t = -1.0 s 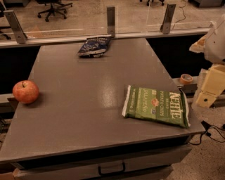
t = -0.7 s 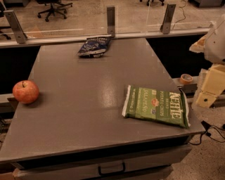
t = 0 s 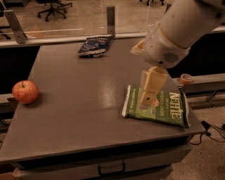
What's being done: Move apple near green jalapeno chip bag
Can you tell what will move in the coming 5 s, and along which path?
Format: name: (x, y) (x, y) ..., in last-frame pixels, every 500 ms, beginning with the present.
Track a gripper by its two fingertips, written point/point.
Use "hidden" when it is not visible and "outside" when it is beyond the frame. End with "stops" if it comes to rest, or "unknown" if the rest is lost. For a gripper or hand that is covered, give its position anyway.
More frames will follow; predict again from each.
red apple: (26, 92) (26, 92) (26, 92) (26, 92) (26, 92) (26, 92) (26, 92) (27, 91) (31, 89) (39, 82) (46, 76)
robot gripper: (142, 108)/(131, 52) (113, 109)/(101, 52) (103, 110)/(90, 52) (77, 110)/(72, 56) (43, 109)/(47, 59) (28, 106)/(41, 62) (18, 106)/(37, 69) (15, 103)/(31, 78) (22, 96)/(28, 82) (30, 91)/(36, 76) (38, 85)/(44, 70)

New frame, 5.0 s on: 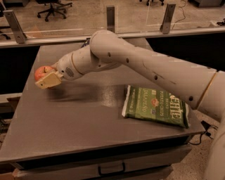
red apple: (46, 76) (62, 70) (86, 58) (109, 52) (121, 53) (135, 58) (143, 67) (144, 74) (145, 75) (143, 76) (143, 76)
robot gripper: (38, 85)/(44, 70) (53, 79)/(59, 63) (77, 69)/(84, 50) (99, 63)/(107, 44) (110, 64)/(118, 46) (125, 66)/(133, 51) (133, 74)/(140, 60) (135, 80)/(142, 67) (136, 81)/(143, 69) (134, 82)/(142, 69) (136, 83)/(151, 64)

